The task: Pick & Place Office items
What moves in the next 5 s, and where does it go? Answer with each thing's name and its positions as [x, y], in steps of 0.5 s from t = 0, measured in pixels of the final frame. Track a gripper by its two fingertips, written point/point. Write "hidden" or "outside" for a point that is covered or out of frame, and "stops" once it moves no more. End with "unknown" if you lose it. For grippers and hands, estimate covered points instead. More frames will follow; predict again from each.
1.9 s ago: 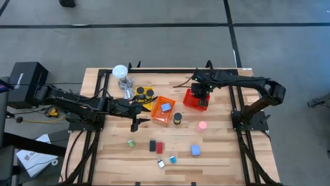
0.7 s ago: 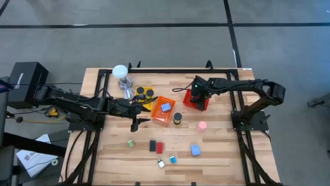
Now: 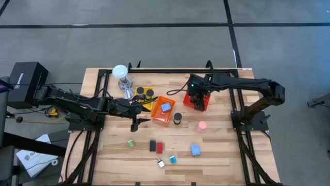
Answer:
yellow bottle with black cap: [177, 118] [177, 118] [177, 118] [177, 118] [177, 118] [177, 118] [177, 118] [177, 119] [177, 118] [169, 112] [156, 102]
robot's left gripper: [151, 112]/[150, 119] [150, 112]/[151, 120] [150, 119]/[149, 126] [163, 115]/[163, 124] [178, 110]/[178, 121] [180, 110]/[181, 120] [180, 111]/[181, 121] [180, 113]/[180, 121] [180, 113]/[180, 121] [176, 109]/[177, 116] [158, 94]/[161, 101]
robot's right gripper: [193, 103]/[194, 96] [195, 118]/[194, 109] [193, 132]/[191, 123] [191, 132]/[189, 124] [197, 134]/[194, 125] stops

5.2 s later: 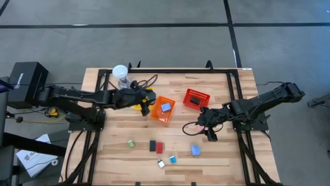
yellow bottle with black cap: [151, 98] [146, 99] [141, 101] stops
robot's left gripper: [152, 91]/[155, 98] [139, 94]/[143, 99] [137, 94]/[141, 99] [137, 95]/[141, 101] [137, 95]/[141, 101] [138, 95]/[142, 100] [138, 92]/[142, 98] [140, 97]/[143, 103] [148, 121]/[146, 130] [140, 139]/[136, 146] [134, 142]/[129, 149]

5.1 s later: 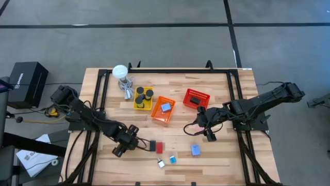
robot's left gripper: [134, 141]/[129, 148] [133, 141]/[130, 146] [144, 132]/[142, 136] [163, 108]/[163, 113] [161, 111]/[161, 116] [161, 110]/[160, 116] [162, 106]/[162, 113] [162, 121]/[160, 129] [153, 141]/[147, 148] [157, 146]/[151, 152] [156, 142]/[149, 148]

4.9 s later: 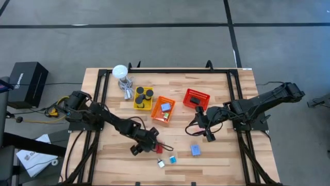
black eraser block: [153, 146] [152, 143] [153, 142] [153, 142] [152, 144] [152, 142] [154, 135] [157, 128] stops
robot's left gripper: [155, 143]/[149, 150] [156, 138]/[152, 147] [156, 135]/[153, 146] [155, 137]/[152, 148] [155, 138]/[152, 148] [154, 137]/[150, 147] [159, 128]/[156, 139] [160, 123]/[158, 134] stops
robot's right gripper: [192, 134]/[189, 125] [193, 134]/[189, 125] [193, 134]/[189, 125] [193, 134]/[189, 125] [192, 134]/[189, 125] [190, 131]/[187, 122] [185, 126]/[183, 118] [168, 131]/[164, 125] [158, 131]/[155, 128] [156, 127]/[155, 125] [156, 127]/[155, 126]

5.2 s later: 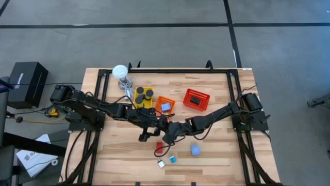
black eraser block: [157, 130] [160, 130] [171, 122] hidden hidden hidden [192, 102] stops
robot's left gripper: [161, 125]/[158, 136] [161, 123]/[159, 135] [160, 116]/[158, 129] stops
robot's right gripper: [156, 127]/[155, 126] [157, 128]/[156, 127] [167, 124]/[166, 123] [195, 98]/[195, 96] [196, 99]/[196, 98] [194, 105]/[195, 101] [197, 104]/[199, 97] [195, 101]/[197, 94] [198, 122]/[198, 114] [200, 131]/[198, 123] [199, 128]/[199, 121]

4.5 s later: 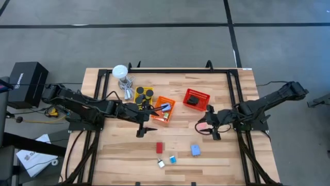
pink bottle: [202, 127] [202, 127] [202, 127] [202, 127] [202, 127] [202, 127] [202, 127] [202, 127] [200, 127] [196, 123] [182, 120]
robot's left gripper: [159, 116]/[157, 129] [159, 116]/[158, 129] [160, 116]/[158, 129] [160, 115]/[158, 129] [160, 115]/[158, 128] [160, 115]/[158, 129] [160, 115]/[158, 129] [160, 115]/[158, 129] [160, 115]/[158, 128] [160, 115]/[159, 128] [172, 110]/[174, 122]
robot's right gripper: [200, 131]/[198, 123] [199, 128]/[199, 121] [199, 128]/[198, 120] [199, 130]/[198, 121] [201, 130]/[199, 122] [199, 132]/[198, 123] [200, 131]/[198, 122] [200, 131]/[198, 122] [199, 131]/[198, 124] [192, 127]/[191, 120] [181, 121]/[179, 114]

